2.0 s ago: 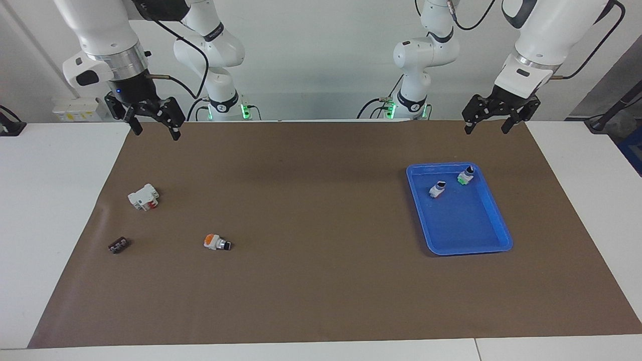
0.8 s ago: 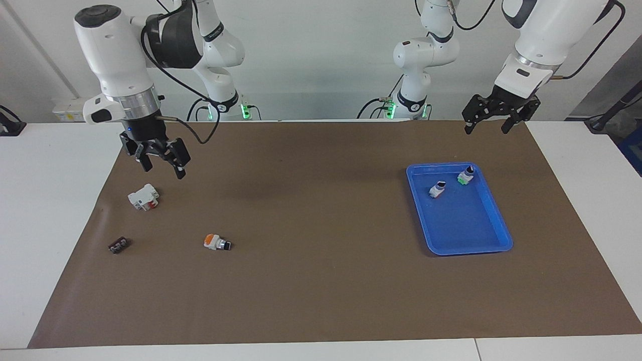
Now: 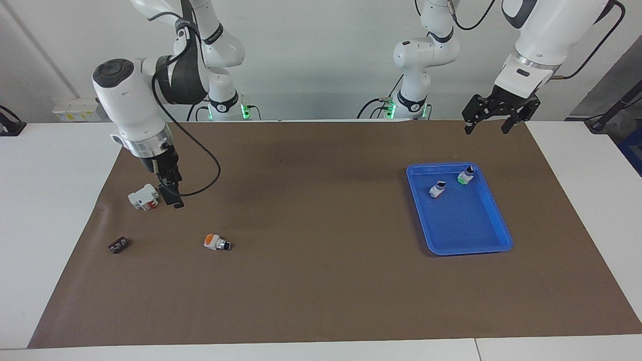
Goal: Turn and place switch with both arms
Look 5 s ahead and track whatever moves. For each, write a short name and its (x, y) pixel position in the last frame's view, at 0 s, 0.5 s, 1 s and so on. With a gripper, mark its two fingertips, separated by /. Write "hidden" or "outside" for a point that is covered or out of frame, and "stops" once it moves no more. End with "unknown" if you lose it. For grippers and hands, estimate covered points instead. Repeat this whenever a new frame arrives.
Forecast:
white and orange rotary switch with black knob: (217, 243) (217, 243) (217, 243) (220, 237) (229, 226) (280, 187) (331, 147) (354, 126) (370, 122) stops
robot's left gripper: (470, 131)/(504, 130) (470, 131)/(504, 130) (470, 131)/(504, 130) (470, 131)/(504, 130) (470, 131)/(504, 130) (469, 131)/(504, 130) (451, 124)/(485, 124) (427, 117)/(456, 121) (409, 108)/(425, 106) (402, 109)/(409, 105) (387, 118)/(391, 115)
robot's right gripper: (178, 182)/(180, 206) (200, 218)/(194, 244) (215, 222)/(208, 247) (221, 231)/(218, 246) (229, 228)/(227, 239) (278, 186)/(276, 198) (333, 148)/(335, 160) (355, 123)/(357, 135) (367, 122)/(369, 134) stops

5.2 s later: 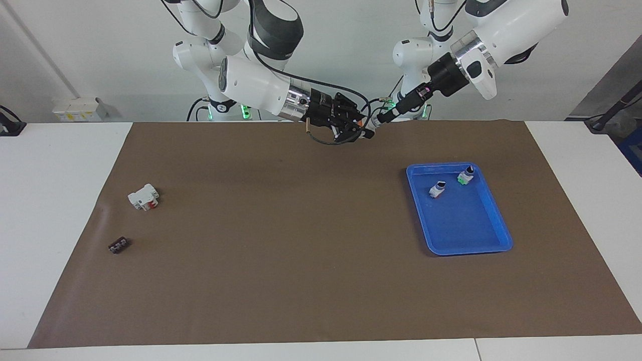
white and orange rotary switch with black knob: (372, 122) (372, 122) (372, 123) (372, 124) (372, 124) (372, 124) (373, 125) (374, 125) (375, 125) (376, 127) (380, 133)
robot's left gripper: (386, 120)/(390, 116) (382, 118)/(386, 116) (379, 122)/(382, 120) (380, 122)/(381, 121) (380, 122)/(381, 121) (381, 122)/(381, 121) (382, 122)/(381, 120) (384, 123)/(382, 120) (385, 123)/(383, 120) (386, 123)/(383, 120) (396, 129)/(393, 126)

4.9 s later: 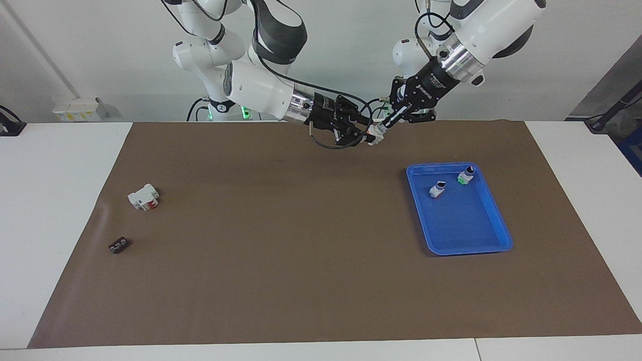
white and orange rotary switch with black knob: (378, 130) (387, 139) (396, 144) (403, 145) (409, 141) (427, 140) (450, 150) (455, 166) (453, 181) (461, 185) (468, 190)
robot's left gripper: (390, 126)/(387, 123) (400, 132)/(398, 130) (406, 136)/(404, 133) (414, 138)/(413, 135) (417, 134)/(418, 132) (432, 134)/(434, 133) (457, 143)/(460, 142) (461, 162)/(464, 162) (456, 174)/(461, 174) (470, 151)/(488, 152) (468, 115)/(492, 116)
robot's right gripper: (371, 124)/(373, 139) (354, 120)/(360, 143) (302, 147)/(321, 155) (230, 171)/(259, 175) (149, 159)/(183, 161) (136, 132)/(173, 134) (134, 124)/(171, 126) (134, 120)/(171, 123) stops

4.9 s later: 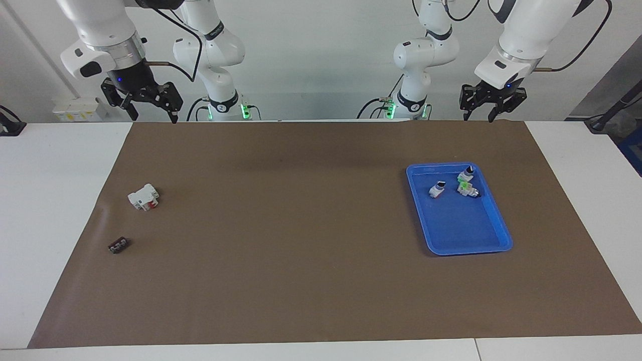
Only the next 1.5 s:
robot's left gripper: (467, 118)/(491, 119) (469, 109)/(503, 110) (467, 113)/(501, 114) (473, 115)/(507, 117)

